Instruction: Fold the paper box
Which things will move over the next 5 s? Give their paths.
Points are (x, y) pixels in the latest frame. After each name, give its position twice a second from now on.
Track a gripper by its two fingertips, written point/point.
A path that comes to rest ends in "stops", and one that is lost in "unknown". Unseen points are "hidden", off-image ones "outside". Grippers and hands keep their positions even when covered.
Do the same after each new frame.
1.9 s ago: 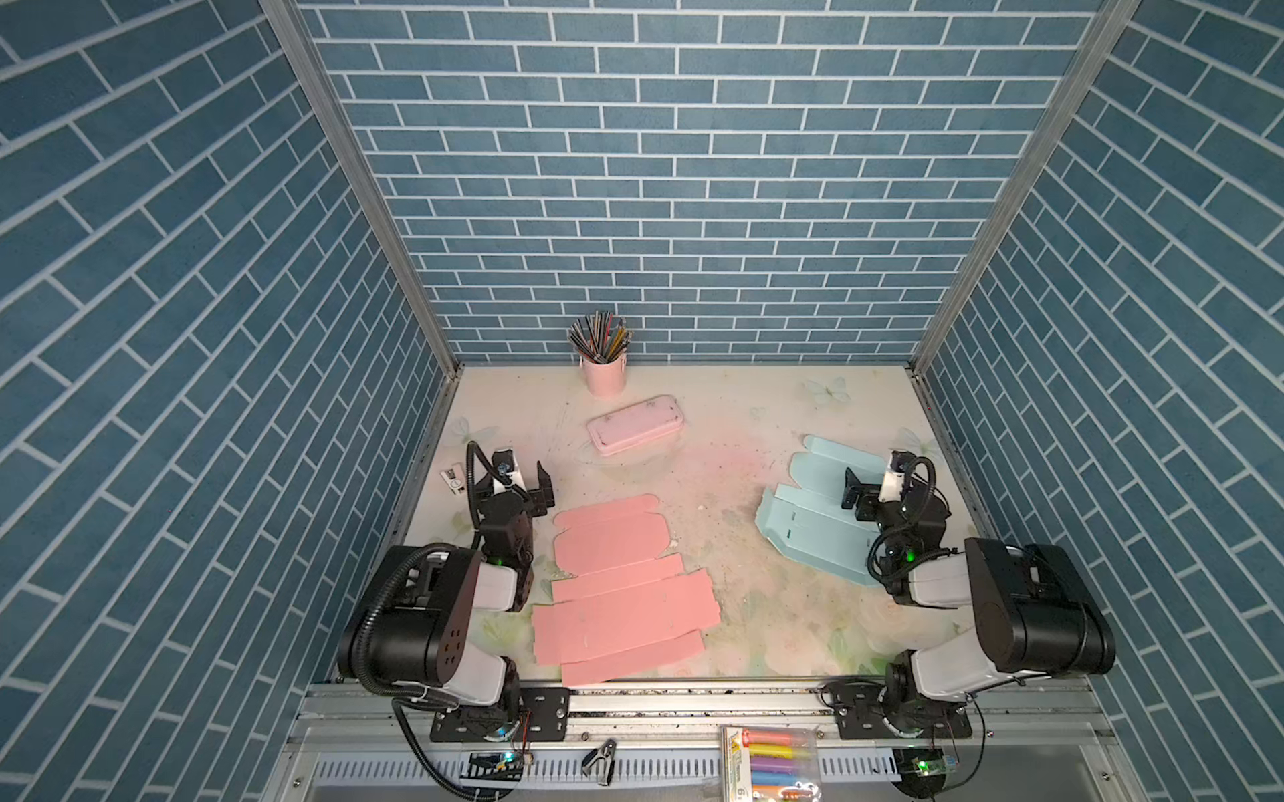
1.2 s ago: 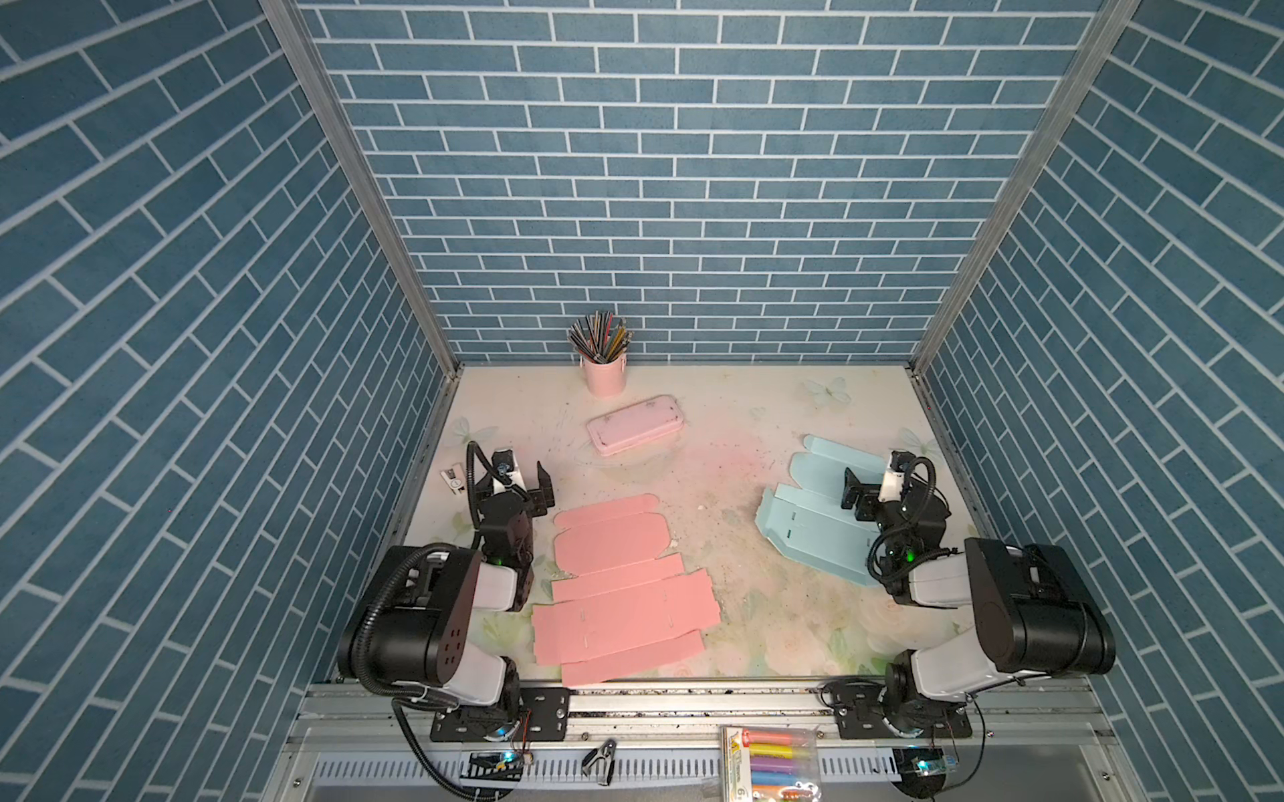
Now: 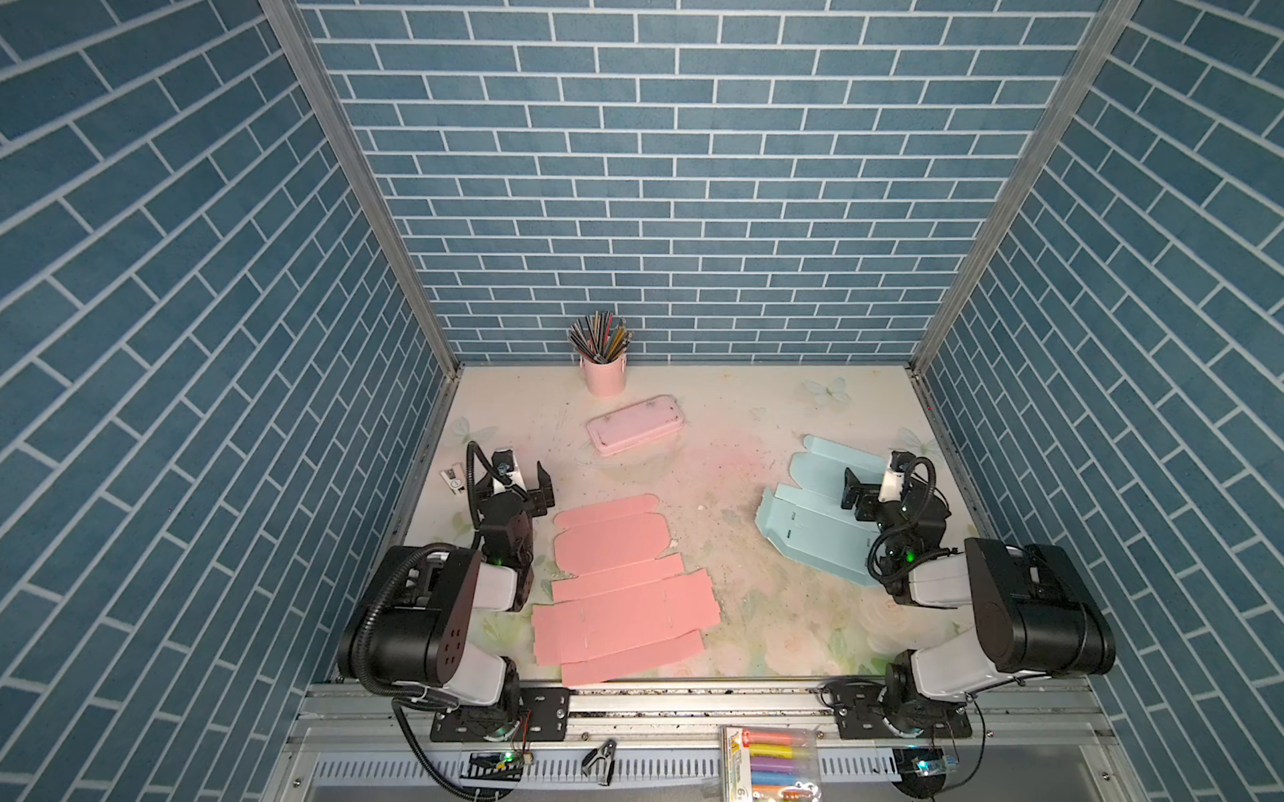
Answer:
pink paper box blank: (620, 591) (620, 591) (620, 591) (620, 591) (620, 591) (620, 591) (620, 591) (620, 591) (616, 591) (618, 590) (632, 561)
robot's left gripper: (492, 471)/(537, 465) (495, 470)/(540, 465) (492, 456)/(539, 450) (543, 474)/(582, 466) (583, 505)/(619, 500) (590, 512)/(624, 507) (617, 518)/(652, 521) (623, 516)/(658, 522) (622, 513)/(657, 521) (616, 511)/(653, 518) (603, 510)/(642, 516)
robot's right gripper: (849, 471)/(897, 473) (849, 471)/(897, 473) (853, 456)/(904, 459) (783, 459)/(827, 454) (711, 517)/(750, 498) (681, 556)/(710, 536) (693, 592)/(718, 577) (691, 598)/(711, 587) (687, 593)/(698, 587) (693, 582)/(697, 580) (695, 532)/(697, 532)

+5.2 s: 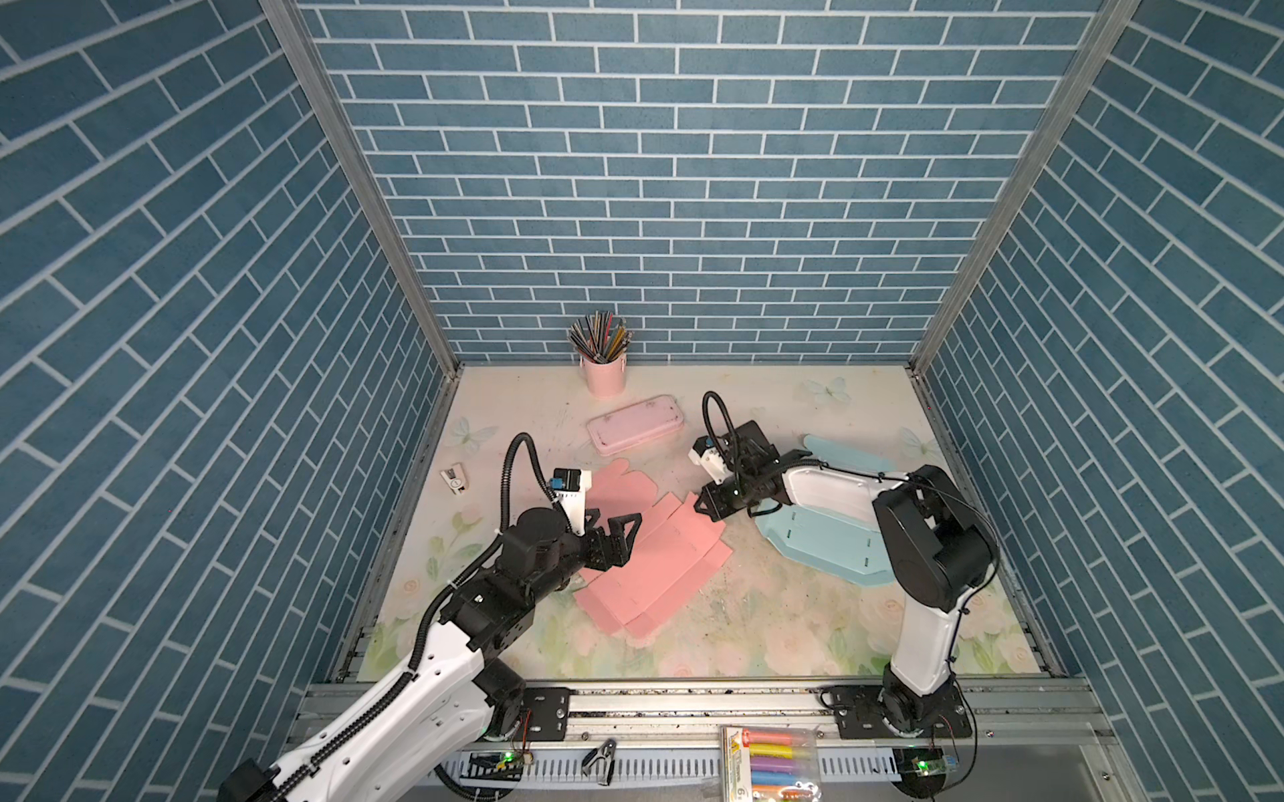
robot's right gripper: (695, 508)/(697, 507) (692, 506)/(703, 500) (709, 526)/(731, 513) (720, 571)/(741, 565) (720, 553)/(739, 553) (720, 549)/(732, 550) (716, 547)/(728, 548) (711, 540)/(727, 541) (711, 535)/(725, 537) (703, 529)/(709, 530) (698, 522)/(698, 522)

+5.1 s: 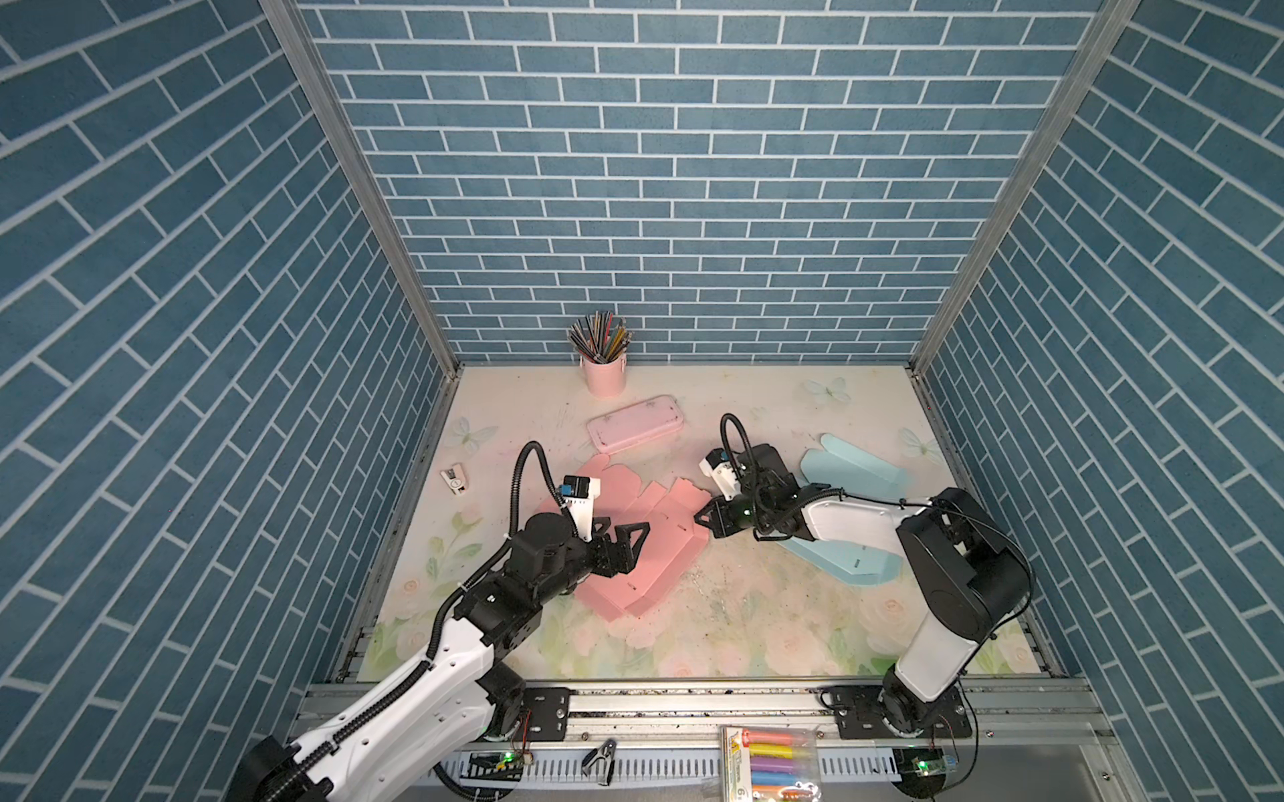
robot's left gripper: (612, 521)/(648, 527) (612, 524)/(648, 528) (612, 523)/(648, 528) (614, 524)/(650, 529) (616, 526)/(652, 532) (615, 541)/(648, 546) (612, 557)/(644, 561) (612, 569)/(643, 572) stops
robot's right gripper: (696, 519)/(696, 519) (686, 502)/(686, 501) (692, 504)/(708, 492) (700, 535)/(722, 524) (701, 555)/(723, 554) (695, 553)/(714, 555) (686, 547)/(701, 550) (680, 541)/(693, 544) (681, 542)/(691, 545) (685, 540)/(688, 542) (694, 540)/(695, 540)

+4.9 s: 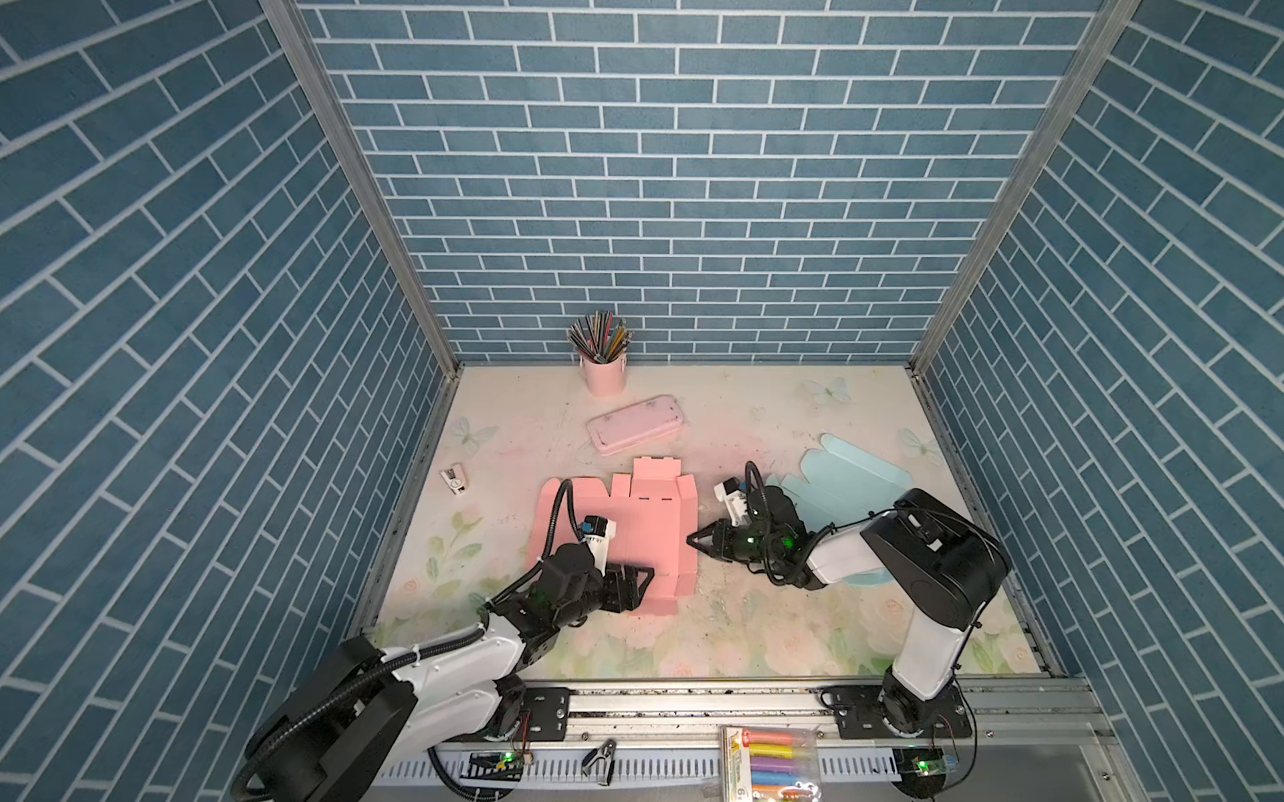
pink paper box blank: (618, 535) (635, 544) (646, 549) stops
robot's left gripper: (622, 569)/(653, 573) (617, 566)/(648, 570) (617, 563)/(648, 566) (617, 562)/(648, 566) (618, 559)/(649, 564) (624, 558)/(655, 563) (629, 551)/(660, 557) stops
robot's right gripper: (689, 539)/(691, 539) (714, 544)/(716, 545) (712, 544)/(719, 545) (713, 544)/(715, 544) (715, 536)/(715, 536) (723, 537)/(725, 536) (718, 537)/(726, 535) (713, 532)/(721, 531) (705, 529)/(712, 528) stops

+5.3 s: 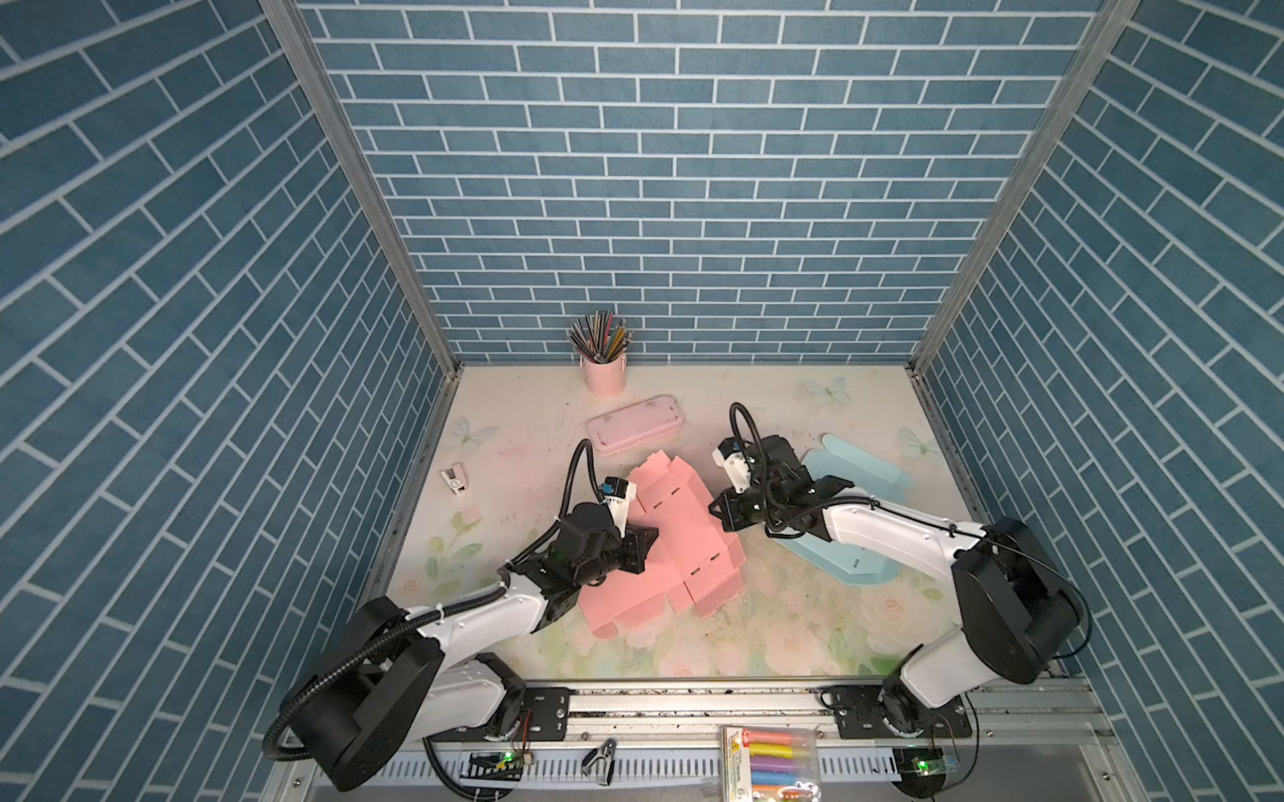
pink paper box blank: (656, 547) (661, 561) (664, 569) (664, 565) (666, 571) (666, 571) (666, 571) (669, 571) (670, 571) (676, 574) (681, 583)
robot's left gripper: (654, 531)/(657, 532) (664, 476)/(664, 476) (670, 463)/(670, 463) (674, 467)/(674, 468) (685, 488)/(685, 488) (659, 497)/(659, 497) (620, 513)/(620, 513) (626, 524)/(626, 524) (639, 531)/(640, 531) (656, 545)/(656, 545) (655, 540)/(656, 540)

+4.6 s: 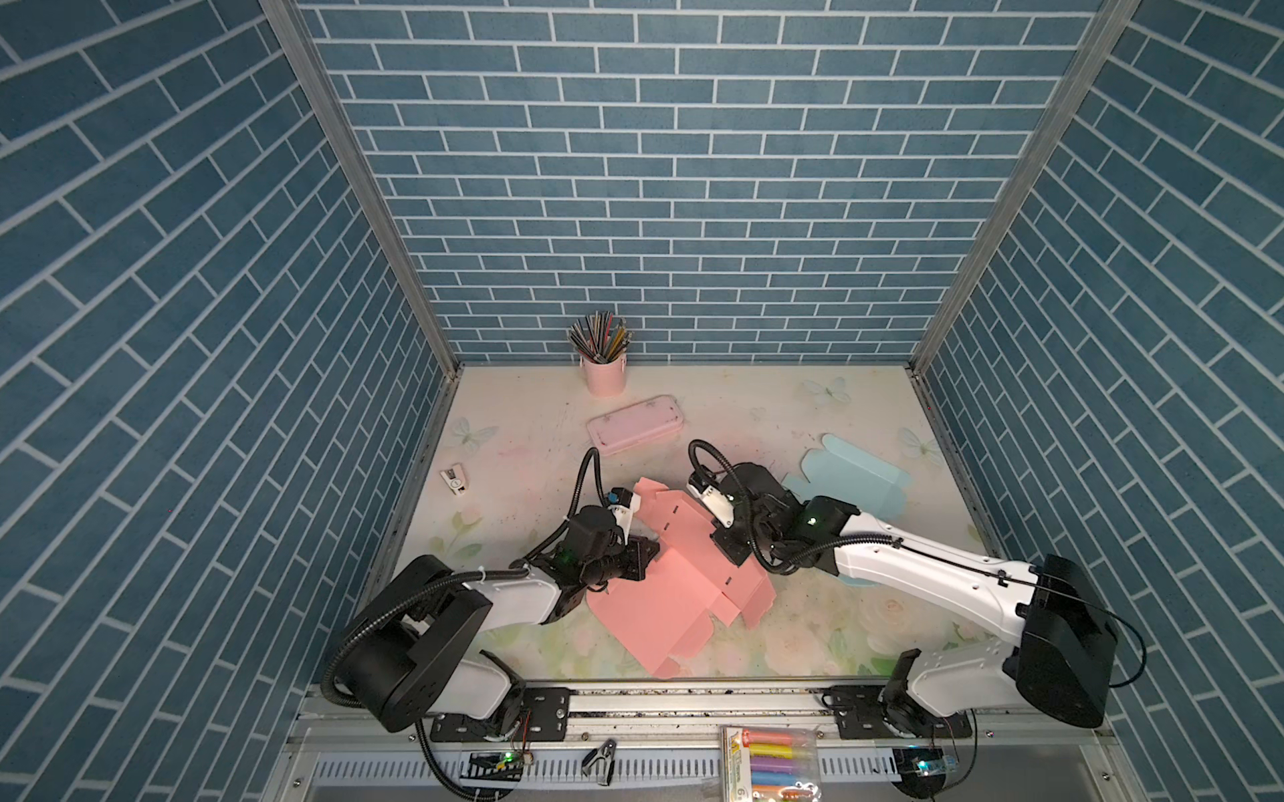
pink paper box blank: (678, 575) (683, 586) (691, 596) (691, 592) (692, 590) (694, 592) (696, 594) stops
robot's left gripper: (658, 548)/(659, 548) (652, 532)/(652, 532) (616, 498)/(616, 498) (616, 490)/(617, 490) (635, 500)/(635, 500) (644, 509)/(645, 509) (644, 528)/(644, 528) (644, 546)/(650, 547) (637, 555)/(653, 560) (640, 554)/(660, 562) (647, 548)/(664, 556)

